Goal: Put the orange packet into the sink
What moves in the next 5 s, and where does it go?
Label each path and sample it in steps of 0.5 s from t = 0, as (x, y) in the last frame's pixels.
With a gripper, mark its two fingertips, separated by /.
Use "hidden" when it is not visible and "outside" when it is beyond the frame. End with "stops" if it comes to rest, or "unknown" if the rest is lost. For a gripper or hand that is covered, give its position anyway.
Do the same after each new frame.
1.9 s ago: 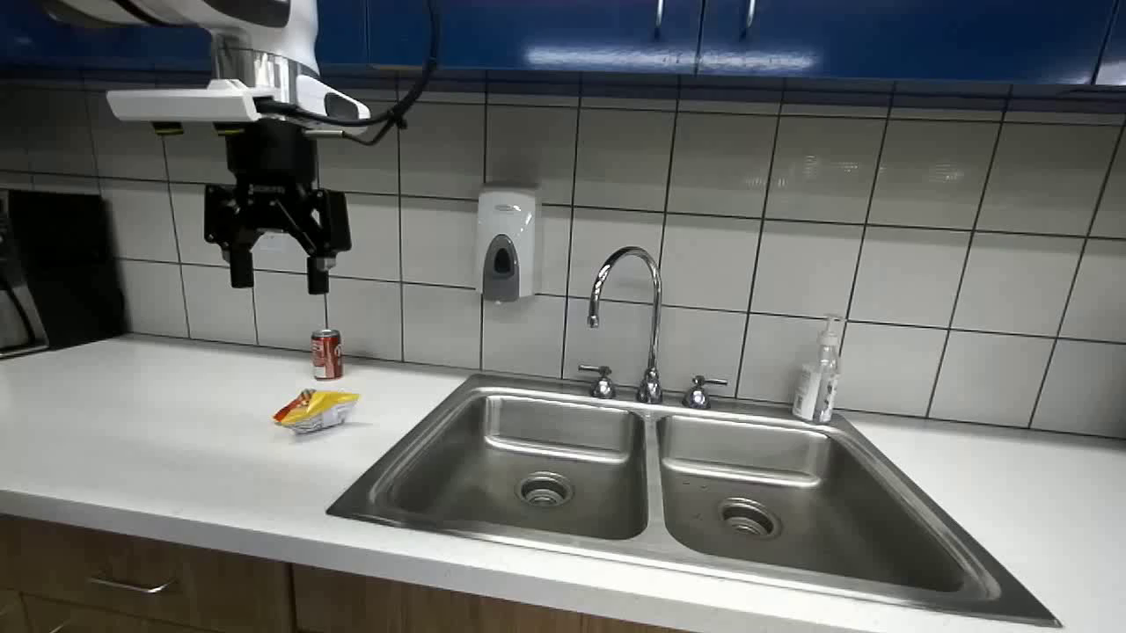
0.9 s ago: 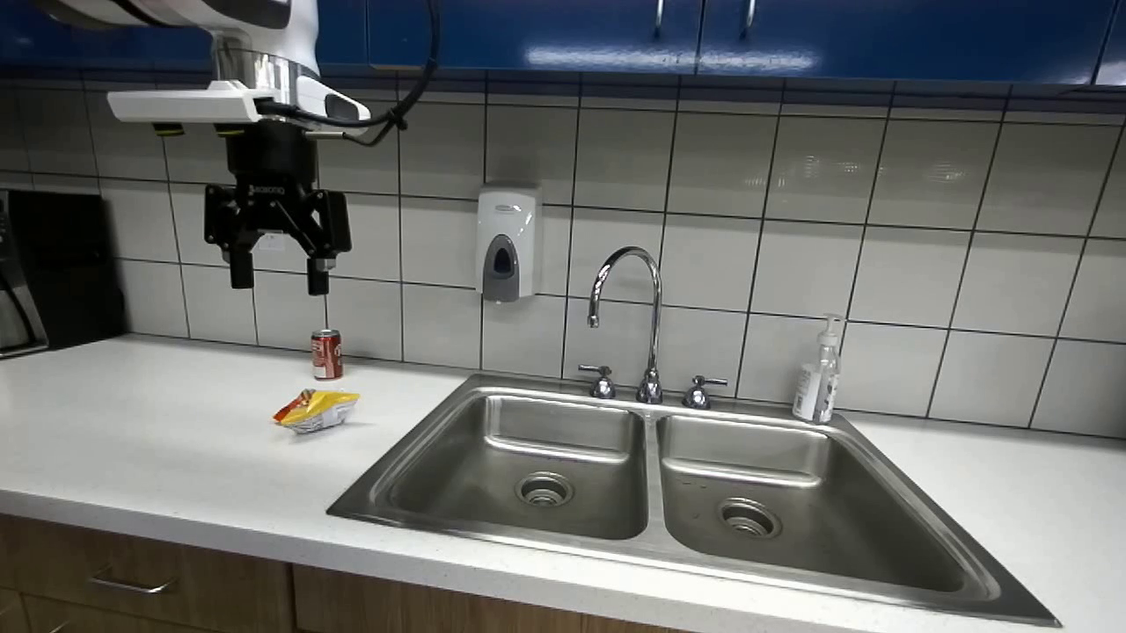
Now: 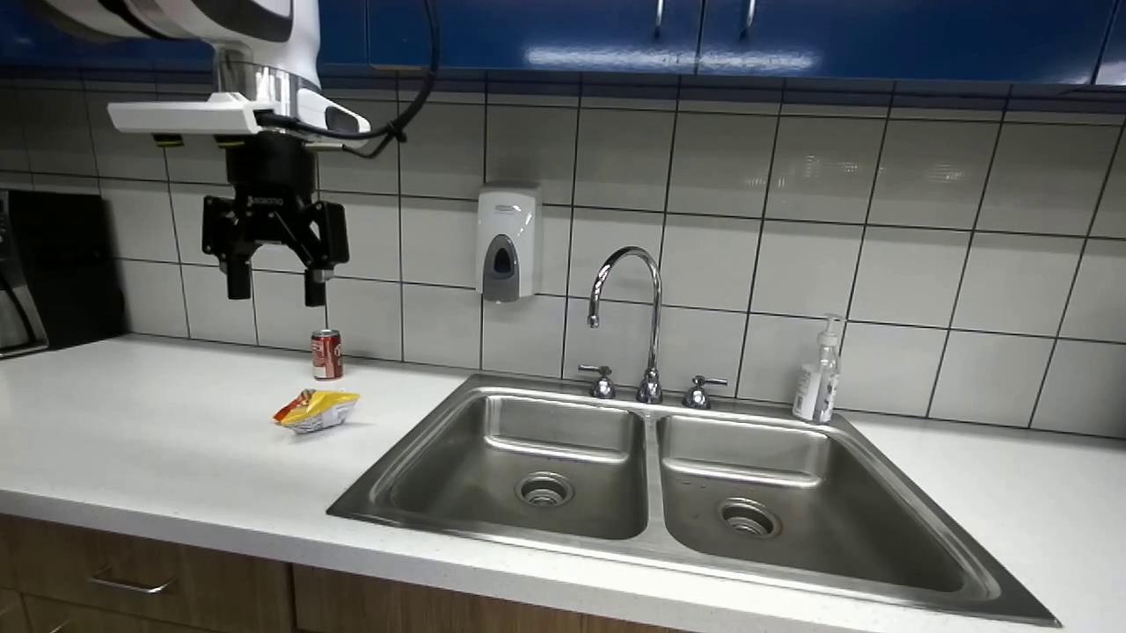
gripper: (318, 305)/(244, 300) (300, 338)/(223, 337) (271, 346)/(195, 348) (299, 370)/(227, 376) (314, 377)/(244, 383) (321, 382)/(251, 387) (338, 385)/(272, 392) (338, 388)/(277, 396) (339, 392)/(279, 400) (347, 396)/(291, 405) (354, 388)/(302, 398)

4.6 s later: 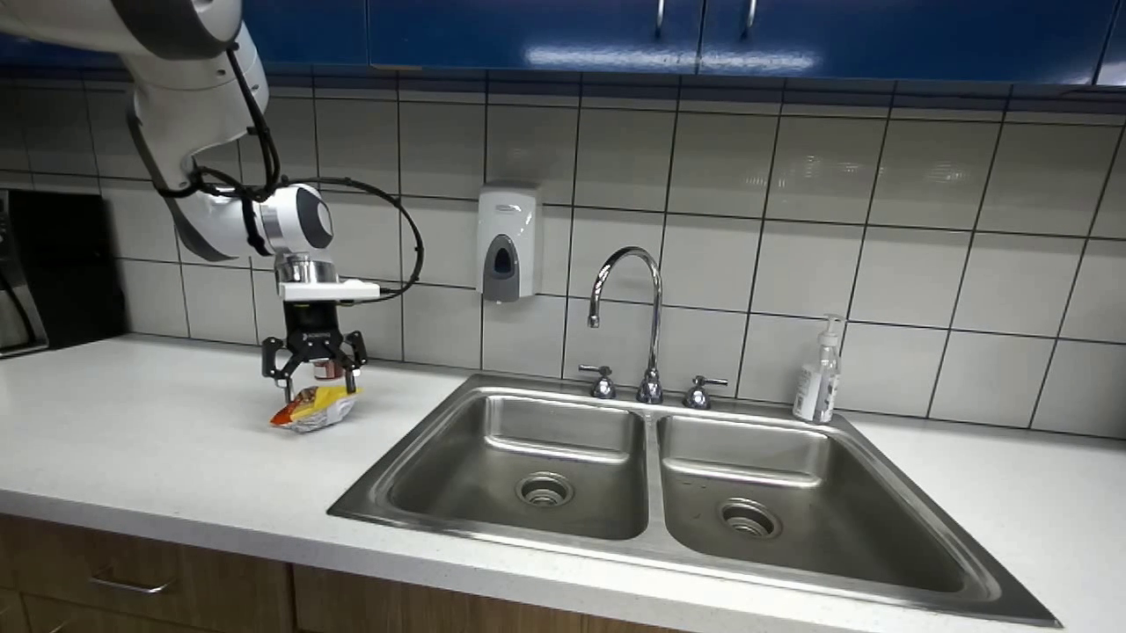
orange and yellow snack packet: (315, 410) (314, 409) (314, 408) (313, 408) (313, 408) (313, 408) (313, 409) (316, 413) (316, 411) (312, 402) (304, 381)
gripper: (349, 394)/(294, 403) (355, 387)/(302, 398) (349, 381)/(297, 391) (336, 370)/(284, 381) (337, 375)/(285, 386) (338, 386)/(285, 396) (336, 392)/(291, 401) (322, 401)/(308, 404) (316, 402)/(315, 402) (311, 387)/(310, 387) (303, 367)/(303, 367)

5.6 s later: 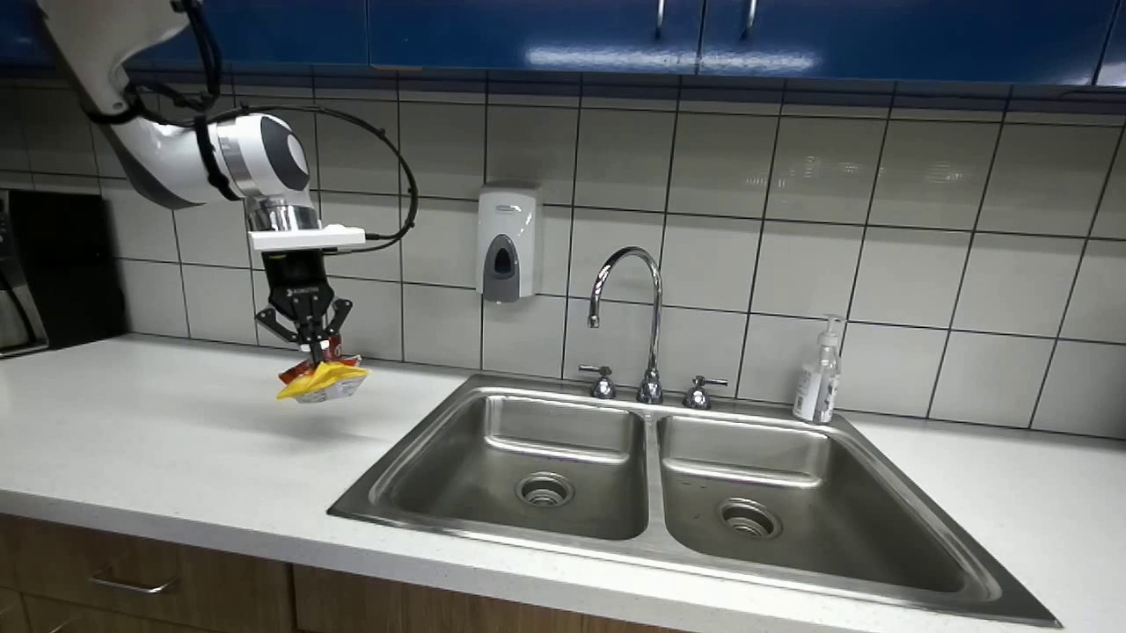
orange and yellow snack packet: (322, 380) (383, 401) (438, 419) (473, 431) (493, 445) (507, 461) (518, 478) (520, 498) (519, 514) stops
gripper: (319, 368)/(319, 368) (381, 390)/(381, 390) (443, 412)/(443, 412) (479, 423)/(478, 423) (495, 437)/(494, 437) (509, 453)/(508, 453) (521, 475)/(520, 475) (521, 497)/(520, 497) (519, 531)/(519, 532) (521, 551)/(521, 551) (536, 542)/(508, 552)

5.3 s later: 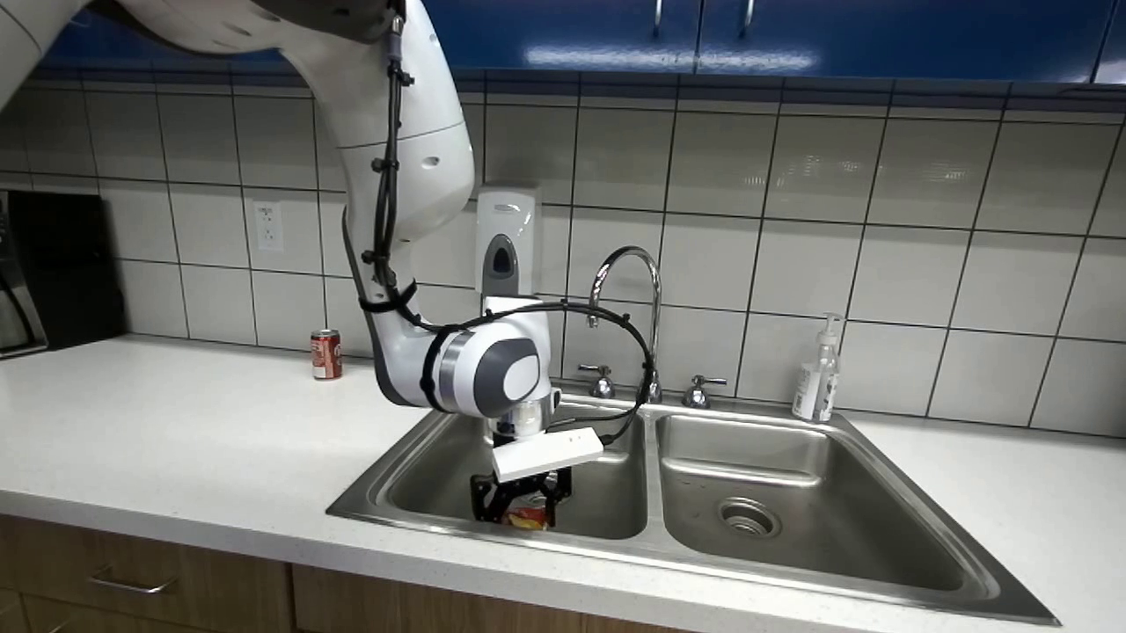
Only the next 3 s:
gripper: (547, 526)/(500, 543) (547, 483)/(495, 503) (528, 438)/(479, 459) (500, 404)/(450, 424) (466, 395)/(407, 404) (416, 391)/(351, 389) (370, 384)/(300, 376)

